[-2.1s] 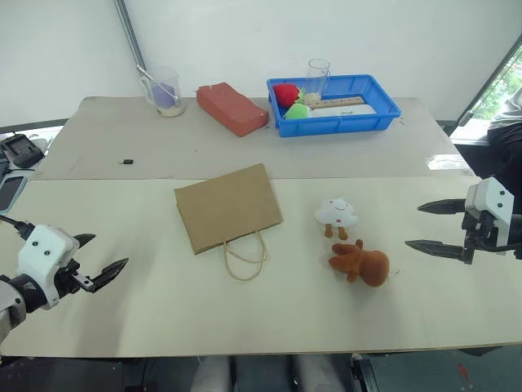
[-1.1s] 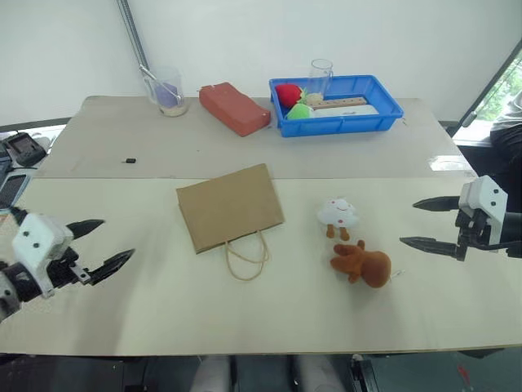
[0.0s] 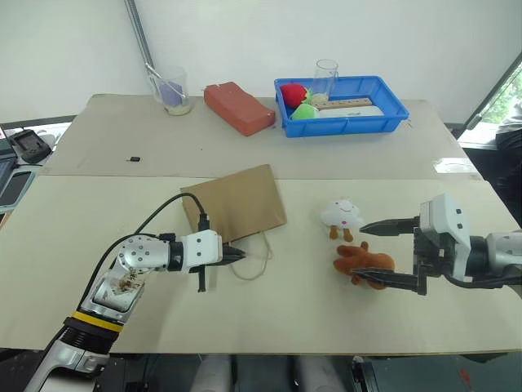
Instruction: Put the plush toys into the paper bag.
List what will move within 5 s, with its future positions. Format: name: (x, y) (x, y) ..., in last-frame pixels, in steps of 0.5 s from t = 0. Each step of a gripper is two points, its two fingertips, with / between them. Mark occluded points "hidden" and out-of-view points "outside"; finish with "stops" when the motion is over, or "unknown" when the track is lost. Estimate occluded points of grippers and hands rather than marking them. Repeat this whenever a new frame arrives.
brown paper bag: (230, 210) (239, 211) (245, 211) (248, 211) (244, 210) (241, 206) (240, 201) (246, 201) (250, 203) (254, 204) (254, 204)
white cloud plush toy: (337, 216) (337, 216) (337, 216) (337, 216) (337, 216) (337, 216) (337, 216) (337, 216) (337, 216) (338, 216) (310, 219)
left gripper: (245, 253)/(245, 256) (255, 237)/(255, 240) (266, 216)/(266, 219) (270, 199)/(271, 201) (256, 175)/(257, 177) (252, 147)/(253, 149) (263, 149)/(263, 152) (266, 168)/(267, 170) (270, 177)/(271, 180) (274, 187)/(275, 189) (274, 181)/(275, 184)
right gripper: (359, 230)/(352, 271) (327, 229)/(321, 257) (289, 229)/(286, 241) (261, 227)/(260, 230) (246, 223)/(244, 226) (242, 221)/(241, 224) (241, 220)/(239, 224) (270, 217)/(269, 221) (301, 215)/(299, 221) (332, 213)/(330, 221) (311, 213)/(306, 221)

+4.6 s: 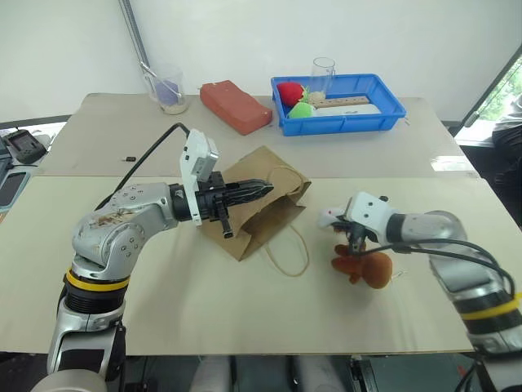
white cloud plush toy: (336, 219) (303, 219) (271, 220) (255, 221) stops
brown plush animal: (362, 264) (362, 264) (362, 264) (363, 263) (366, 259) (353, 248) (292, 218) (271, 209) stops
left gripper: (272, 185)/(273, 188) (275, 181)/(276, 184) (277, 177)/(278, 179) (279, 176)/(280, 179) (276, 179)/(277, 181) (274, 179)/(275, 182) (276, 176)/(276, 178) (279, 176)/(280, 178) (279, 176)/(280, 178) (277, 174)/(278, 177) (275, 173)/(276, 175)
right gripper: (335, 216)/(331, 224) (305, 212)/(299, 220) (276, 207)/(268, 217) (296, 198)/(279, 226) (334, 227)/(324, 244) (348, 242)/(344, 251) (286, 213)/(281, 223) (265, 204)/(258, 213) (290, 209)/(279, 227) (324, 229)/(307, 259) (318, 248)/(307, 265)

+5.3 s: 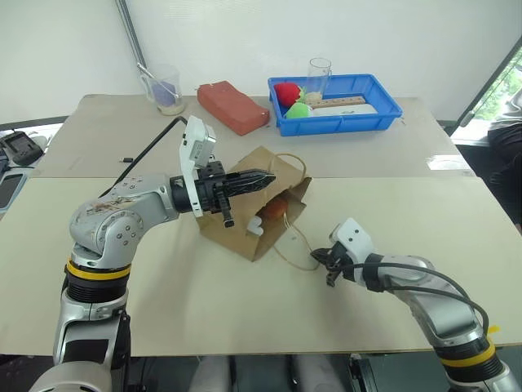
brown paper bag: (256, 203) (253, 197) (270, 193) (277, 192) (281, 193) (281, 193) (282, 194) (284, 194) (288, 197) (309, 205) (308, 223)
white cloud plush toy: (255, 221) (254, 209) hidden hidden hidden hidden hidden hidden hidden hidden hidden
brown plush animal: (272, 208) (268, 191) (278, 188) (281, 188) (283, 189) (283, 189) (283, 189) (283, 189) hidden hidden hidden
left gripper: (275, 175)/(276, 177) (270, 148)/(271, 150) (265, 134)/(266, 137) (244, 121)/(264, 141) (214, 146)/(232, 176) (241, 186)/(258, 216) (253, 187)/(272, 217) (261, 183)/(283, 208) (271, 195)/(273, 198) (278, 198)/(280, 201) (272, 203)/(278, 229)
right gripper: (312, 252)/(310, 254) (330, 201)/(329, 204) (333, 171)/(331, 174) (345, 145)/(329, 157) (391, 145)/(369, 172) (367, 191)/(354, 227) (362, 205)/(352, 243) (354, 195)/(343, 234) (352, 194)/(340, 233) (400, 215)/(383, 252) (400, 220)/(383, 258)

